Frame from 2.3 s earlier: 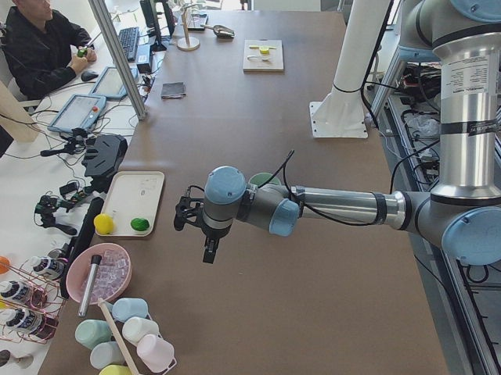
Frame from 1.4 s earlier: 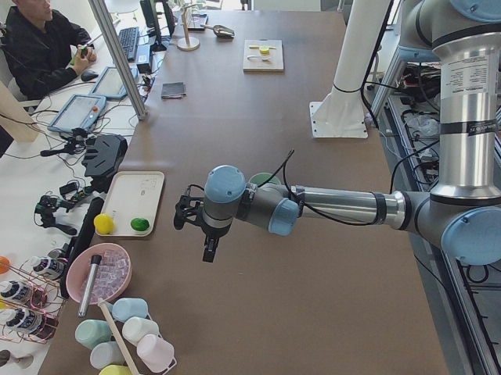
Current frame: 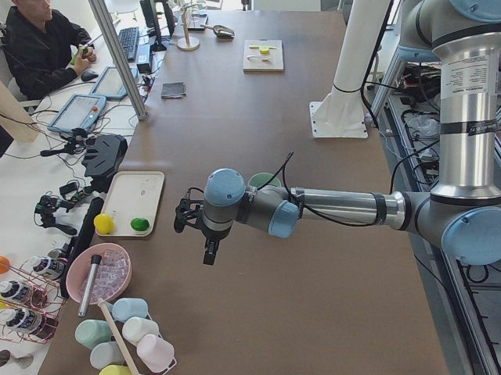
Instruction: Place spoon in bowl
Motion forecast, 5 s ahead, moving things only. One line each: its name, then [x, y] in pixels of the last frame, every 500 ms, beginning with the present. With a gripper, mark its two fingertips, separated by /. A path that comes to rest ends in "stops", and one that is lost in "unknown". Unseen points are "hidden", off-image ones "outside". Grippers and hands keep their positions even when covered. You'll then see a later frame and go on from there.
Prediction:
green bowl: [265, 185] [265, 185] [265, 185] hidden hidden hidden hidden hidden hidden [251, 150] [244, 137]
left gripper: [208, 264]/[210, 261] [205, 255]/[207, 252] [202, 247]/[203, 244] [209, 234]/[211, 230] [225, 217]/[226, 213] [240, 203]/[241, 198] [248, 206]/[250, 200] [249, 195]/[251, 189] [248, 179]/[250, 174] [246, 165]/[247, 160] [242, 151]/[243, 147]
right gripper: outside outside outside outside outside [239, 19]/[239, 17] [239, 20]/[239, 18] [240, 22]/[240, 20] [240, 25]/[240, 22] [240, 28]/[240, 26] [240, 33]/[240, 31]

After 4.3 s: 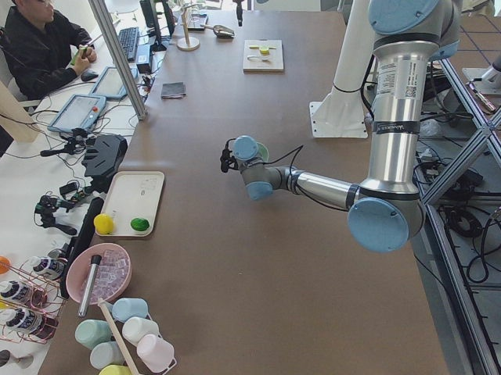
green bowl: [254, 154] [247, 141] [239, 129] [233, 116] stops
left gripper: [247, 169]/[249, 164] [243, 155]/[244, 151] [238, 142]/[240, 138] [234, 129]/[235, 125] [236, 129]/[237, 126] [228, 129]/[230, 127] [218, 128]/[221, 128] [216, 129]/[219, 128] stops
right gripper: [240, 27]/[240, 24] [240, 32]/[240, 29] [240, 36]/[240, 34] [240, 41]/[240, 39] [240, 43]/[240, 40] [242, 47]/[242, 44] [244, 52]/[244, 49] [248, 55]/[248, 52] [251, 58]/[251, 55] stops

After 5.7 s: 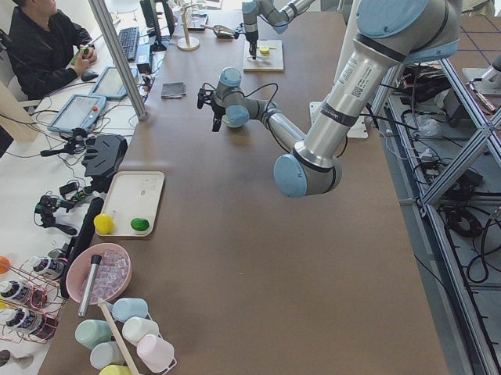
white spoon: [259, 57] [250, 58] [241, 58] [233, 64] [227, 83] [225, 98] [227, 105] [230, 111] [230, 113] stops
left gripper: [214, 131]/[217, 130] [200, 141]/[203, 141] [186, 151]/[189, 151] [176, 163]/[179, 163] [174, 180]/[176, 179] [172, 190]/[174, 189] [172, 192]/[174, 190] [171, 194]/[174, 192] [164, 205]/[166, 203] [156, 217]/[158, 215] [152, 229]/[154, 227]
right gripper: [254, 59]/[254, 57] [245, 59]/[245, 57] [235, 59]/[235, 57] [226, 65]/[226, 62] [220, 84]/[221, 81] [218, 98]/[219, 95] [221, 105]/[222, 102] [224, 111]/[224, 108] [227, 91]/[227, 88] [230, 70]/[230, 67] [233, 50]/[233, 47]

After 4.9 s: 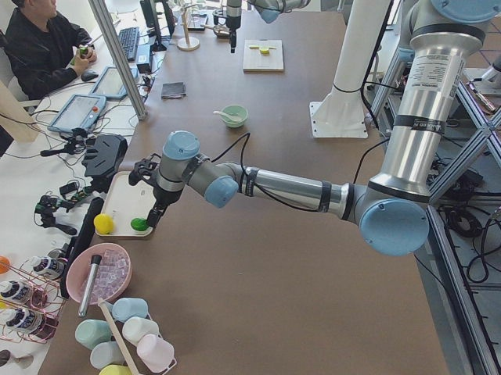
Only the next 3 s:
left gripper: [149, 227]/[152, 224] [161, 238]/[163, 236] [172, 250]/[174, 247] [180, 259]/[182, 255] stops
right gripper: [233, 53]/[233, 50] [234, 38]/[234, 36] [235, 24]/[235, 21] [237, 14]/[237, 11] stops

